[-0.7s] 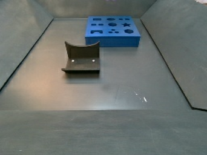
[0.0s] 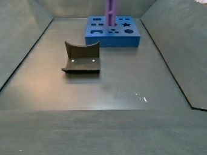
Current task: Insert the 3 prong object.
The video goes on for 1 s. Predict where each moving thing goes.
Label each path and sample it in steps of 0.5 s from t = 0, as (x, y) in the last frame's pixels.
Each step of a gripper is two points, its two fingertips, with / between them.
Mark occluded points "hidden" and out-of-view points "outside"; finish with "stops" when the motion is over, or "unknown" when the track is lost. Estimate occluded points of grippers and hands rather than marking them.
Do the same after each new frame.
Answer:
purple three-prong object: (111, 6) (114, 12) (115, 15)
robot gripper: outside (107, 2)/(124, 2) (108, 8)/(124, 8)

